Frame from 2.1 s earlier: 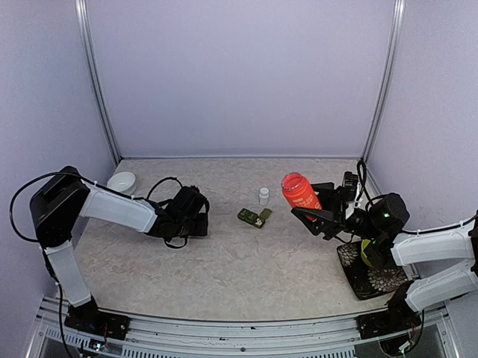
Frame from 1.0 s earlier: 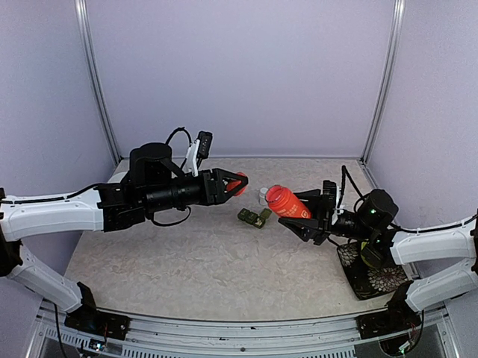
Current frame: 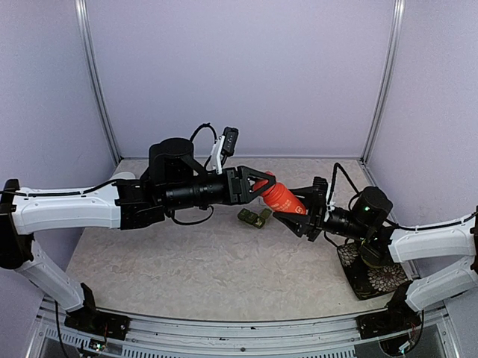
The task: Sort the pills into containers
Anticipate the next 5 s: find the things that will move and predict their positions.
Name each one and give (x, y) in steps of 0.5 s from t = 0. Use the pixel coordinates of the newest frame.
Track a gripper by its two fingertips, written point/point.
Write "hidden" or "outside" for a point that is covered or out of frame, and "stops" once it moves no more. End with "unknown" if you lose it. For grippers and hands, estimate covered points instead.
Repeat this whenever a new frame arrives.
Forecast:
red pill bottle: (285, 202) (284, 200) (283, 199) (283, 201) (285, 204) (281, 208) (276, 207) (274, 200) (271, 196) (266, 198) (259, 201)
red bottle cap: (264, 183) (266, 186) (266, 186) (267, 188) (267, 190) (262, 191) (257, 191) (256, 185) (255, 180) (248, 182) (241, 185)
robot's left gripper: (262, 182)/(274, 180) (264, 186)/(276, 184) (263, 186)/(275, 181) (265, 187)/(277, 182) (269, 185)/(279, 187) (265, 187)/(271, 198) (264, 205)/(269, 239) (239, 183)/(252, 205) (236, 179)/(250, 183) (241, 182)/(254, 185) (242, 182)/(254, 185)
robot's right gripper: (274, 213)/(280, 194) (273, 212)/(280, 193) (272, 209)/(283, 191) (273, 208)/(285, 191) (274, 213)/(285, 195) (270, 222)/(276, 203) (267, 223)/(268, 203) (266, 213)/(272, 194) (258, 212)/(266, 194) (256, 211)/(264, 194) (249, 211)/(257, 194)

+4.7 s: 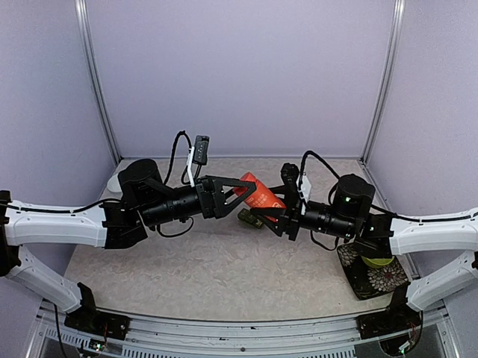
red pill bottle: (263, 199) (255, 205) (252, 211) (255, 207) (260, 197) (249, 209) (255, 205) (261, 201) (262, 200) (263, 199) (262, 207)
red bottle cap: (245, 183) (238, 190) (235, 196) (237, 192) (243, 182) (233, 196) (238, 193) (243, 189) (246, 189) (246, 188) (244, 192)
robot's left gripper: (243, 183)/(254, 186) (241, 182)/(254, 184) (242, 183)/(255, 186) (241, 180)/(253, 183) (241, 181)/(253, 183) (240, 181)/(253, 183) (241, 182)/(253, 184) (236, 180)/(250, 173) (241, 188)/(255, 180) (245, 185)/(255, 180) (244, 187)/(250, 190)
robot's right gripper: (252, 211)/(260, 194) (244, 215)/(252, 198) (236, 226)/(243, 209) (251, 208)/(260, 191) (249, 208)/(259, 192) (237, 223)/(244, 206) (239, 223)/(247, 205) (252, 213)/(262, 195) (254, 211)/(265, 193) (254, 211)/(265, 193) (253, 218)/(260, 202)

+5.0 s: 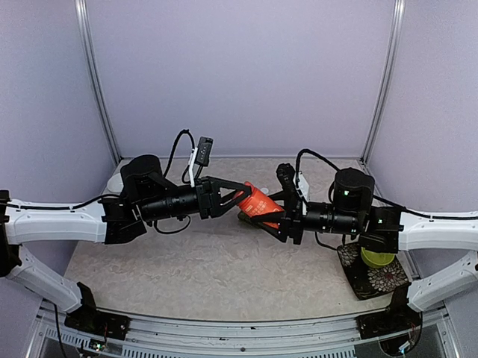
red pill bottle: (261, 207) (263, 206) (264, 205) (264, 203) (260, 201) (240, 197) (213, 196) (211, 189) (218, 175) (224, 174) (227, 177)
red bottle cap: (244, 192) (245, 191) (246, 189) (248, 187) (244, 186) (226, 184) (203, 183) (205, 177) (215, 164) (223, 163) (226, 165)
robot's left gripper: (244, 187)/(250, 191) (240, 186)/(244, 201) (242, 180)/(249, 188) (243, 185)/(250, 189) (241, 183)/(249, 187) (221, 183)/(233, 184) (193, 183)/(208, 184) (191, 178)/(206, 180) (207, 162)/(221, 164) (216, 163)/(229, 166) (216, 164)/(233, 169)
robot's right gripper: (253, 218)/(259, 203) (256, 218)/(257, 206) (256, 214)/(260, 202) (256, 213)/(262, 201) (254, 216)/(265, 195) (258, 212)/(276, 189) (263, 212)/(283, 190) (267, 214)/(287, 193) (274, 215)/(295, 194) (275, 216)/(296, 196) (274, 218)/(295, 198)

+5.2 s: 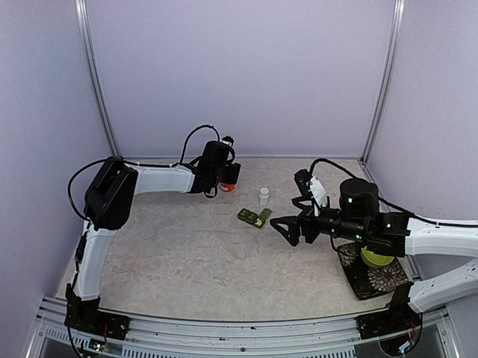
robot's left gripper: (215, 164)/(235, 169) (208, 165)/(235, 168) (217, 187)/(243, 192) (222, 200)/(245, 206) (229, 204)/(251, 210) (230, 209)/(250, 214) stops
robot's right gripper: (272, 221)/(293, 202) (277, 207)/(298, 199) (278, 205)/(293, 212) (267, 203)/(281, 211) (263, 205)/(277, 213) (260, 207)/(273, 215) (256, 201)/(267, 209) (253, 204)/(261, 210) (255, 213)/(259, 216) (257, 218)/(258, 219) (254, 220)/(254, 220)

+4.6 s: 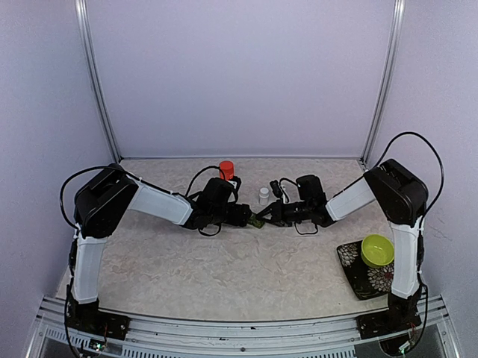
robot's left gripper: (230, 210)/(250, 214) (230, 210)/(250, 214) (230, 210)/(250, 214) (230, 209)/(250, 213) (228, 210)/(249, 214) (218, 199)/(242, 200) (204, 207)/(230, 208) (204, 208)/(229, 209) (204, 211)/(229, 212) (205, 213)/(230, 214) (215, 212)/(234, 219)
robot's right gripper: (256, 218)/(258, 218) (254, 220)/(254, 220) (254, 222)/(254, 222) (255, 229)/(255, 229) (256, 218)/(263, 216) (258, 218)/(270, 207) (256, 217)/(269, 209) (250, 220)/(263, 211) (249, 222)/(258, 213) (249, 225)/(254, 218) (252, 223)/(255, 214)

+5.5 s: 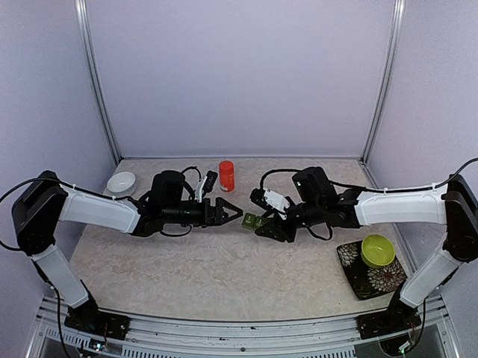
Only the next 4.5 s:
green pill organizer: (257, 224) (257, 227) (258, 228) (261, 227) (264, 225) (266, 223) (267, 223) (267, 222) (267, 223) (263, 222)
robot's left gripper: (228, 216)/(241, 213) (242, 225)/(251, 220) (247, 226)/(250, 224) (250, 222)/(253, 219) (252, 218)/(254, 216) (254, 221)/(256, 217) (255, 221)/(256, 217) (255, 220)/(256, 216) (254, 221)/(255, 217) (250, 220)/(253, 216)
robot's right gripper: (257, 233)/(261, 222) (256, 237)/(260, 224) (257, 238)/(260, 225) (259, 244)/(268, 213) (267, 241)/(278, 208) (263, 235)/(272, 204) (263, 233)/(268, 213) (262, 233)/(267, 214) (262, 234)/(267, 212) (257, 234)/(263, 210)

